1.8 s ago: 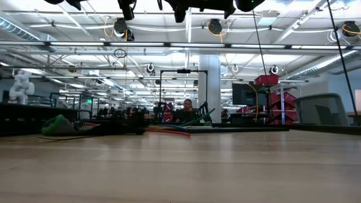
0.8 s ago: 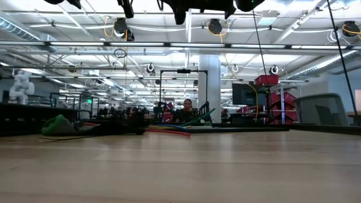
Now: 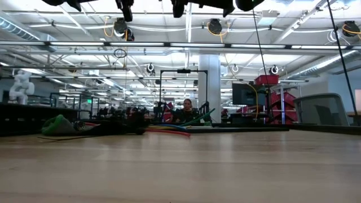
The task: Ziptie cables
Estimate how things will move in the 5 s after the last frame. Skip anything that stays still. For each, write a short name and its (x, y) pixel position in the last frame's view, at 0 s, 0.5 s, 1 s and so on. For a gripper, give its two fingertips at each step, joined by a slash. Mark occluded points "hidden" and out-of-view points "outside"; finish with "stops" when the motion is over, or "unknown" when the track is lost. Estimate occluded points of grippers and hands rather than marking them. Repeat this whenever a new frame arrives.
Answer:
looped black zip tie: (160, 0) (161, 0) (161, 1) (163, 3) (163, 4) (164, 4) (165, 3) (163, 6) (158, 5) (157, 8) (160, 18)
robot's right gripper: outside outside outside outside outside outside outside outside (152, 13)/(152, 13) (154, 22)/(154, 22) (154, 23)/(154, 23)

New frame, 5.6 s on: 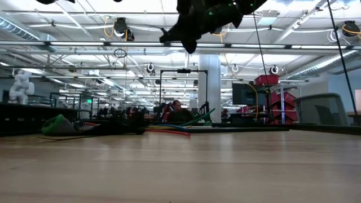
looped black zip tie: (164, 30) (207, 67) (250, 104) (293, 140) stops
thin black zip tie: (72, 138) (72, 138) (72, 138) (72, 138) (72, 138) (72, 138) (72, 138) (72, 138) (72, 138) (72, 138) (82, 138)
robot's left gripper: outside outside outside outside outside (117, 39)/(120, 30) (83, 79)/(88, 70) (81, 90)/(84, 83) (88, 91)/(92, 83) (56, 109)/(69, 102) (88, 117)/(103, 111)
robot's right gripper: (161, 41)/(161, 41) (238, 87)/(238, 87) (285, 103)/(285, 103) (334, 130)/(325, 133) (354, 110)/(329, 113) (200, 68)/(207, 78) (187, 67)/(193, 77) (180, 65)/(185, 75) (182, 67)/(187, 77) stops

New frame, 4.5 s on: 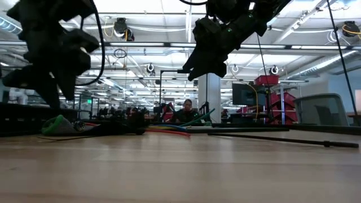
multicolored cable bundle: (146, 126) (151, 125) (151, 126) (153, 126) (156, 125) (160, 122) (161, 119) (171, 111) (163, 95) (133, 68) (154, 68)
green-cuffed work glove: (90, 127) (94, 126) (95, 126) (101, 126) (109, 125) (112, 120) (103, 118) (102, 125) (93, 125) (82, 124) (83, 124)
bunch of black zip ties: (237, 130) (237, 130) (237, 130) (237, 130) (241, 130) (247, 130) (247, 130) (250, 131) (256, 131) stops
thin black zip tie: (72, 138) (82, 138) (83, 138) (95, 138) (104, 138) (98, 137) (90, 136) (124, 134) (161, 132) hidden (135, 131)
robot's left gripper: (56, 109)/(69, 102) (88, 117)/(103, 111) (87, 124)/(102, 119) (80, 141)/(96, 138) (93, 140)/(95, 140) (109, 102)/(111, 101) (107, 83)/(110, 81) (139, 54)/(139, 54) (134, 47)/(134, 47) (125, 1)/(125, 1) (130, 3)/(130, 3)
robot's right gripper: (184, 69)/(189, 79) (184, 69)/(188, 78) (181, 65)/(186, 75) (178, 61)/(183, 72) (169, 44)/(173, 57) (164, 25)/(167, 40) (162, 19)/(165, 36) (169, 26)/(172, 41) (214, 57)/(217, 69) (207, 38)/(216, 55) (231, 51)/(238, 63)

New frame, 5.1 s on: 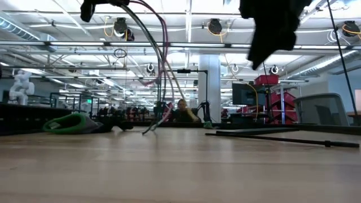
looped black zip tie: (293, 140) (293, 140) (293, 140) (293, 140) (293, 140) (293, 140) (293, 140) (258, 145) (230, 148) (220, 148) (220, 148)
multicolored cable bundle: (161, 70) (126, 67) (130, 67) (129, 67) (131, 67) (131, 67) (131, 67) (131, 68) (136, 66) (133, 79) (124, 102)
robot's left gripper: (129, 1)/(129, 1) (122, 0)/(122, 0) (121, 1)/(121, 1) (122, 1)/(122, 1) outside (123, 0)/(123, 0) (124, 1)/(124, 1) (124, 1)/(124, 1) (125, 0)/(125, 0) (113, 25)/(113, 25) (93, 68)/(93, 68)
robot's right gripper: (248, 61)/(254, 68) (302, 60)/(304, 70) outside/(355, 119) (318, 118)/(315, 117) (311, 133)/(312, 134) (309, 132)/(309, 132) (313, 142)/(313, 142) (274, 142)/(274, 142) (238, 120)/(238, 120) (254, 131)/(254, 131) (267, 137)/(267, 137)

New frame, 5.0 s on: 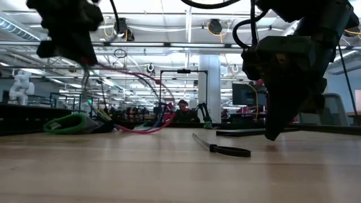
multicolored cable bundle: (124, 101) (124, 109) (121, 109) (117, 112) (112, 116) (109, 117) (117, 97) (146, 34) (223, 18) (245, 55) (274, 68)
green-cuffed work glove: (83, 124) (88, 126) (88, 126) (88, 126) (88, 126) (89, 126) stops
robot's left gripper: (94, 64)/(94, 64) (124, 81)/(129, 75) (129, 6)/outside outside stops
robot's right gripper: (267, 137)/(267, 137) (274, 138)/(274, 138) (212, 56)/(217, 72) (111, 78)/(129, 91) (93, 117)/(112, 122) (104, 136)/(112, 136) (108, 76)/(110, 78) outside outside outside outside

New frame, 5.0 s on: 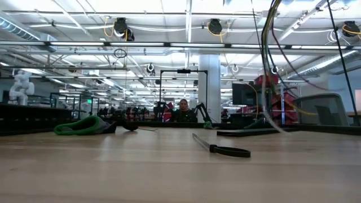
looped black zip tie: (220, 148) (220, 148) (220, 148) (220, 148) (218, 143) (217, 139) stops
multicolored cable bundle: (276, 68) (278, 73) (270, 105) (254, 118) (253, 128) (257, 133) (259, 135) stops
robot's left gripper: outside outside outside outside outside outside outside (132, 53)/(127, 34) (164, 79)/(142, 71) (225, 114)/(206, 116) (215, 138)/(197, 148)
robot's right gripper: outside outside (304, 50)/(304, 52) (270, 91)/(272, 95) (259, 117)/(264, 123) (279, 133)/(287, 139) (228, 86)/(248, 103) (238, 51)/(250, 60) (262, 50)/(272, 57) stops

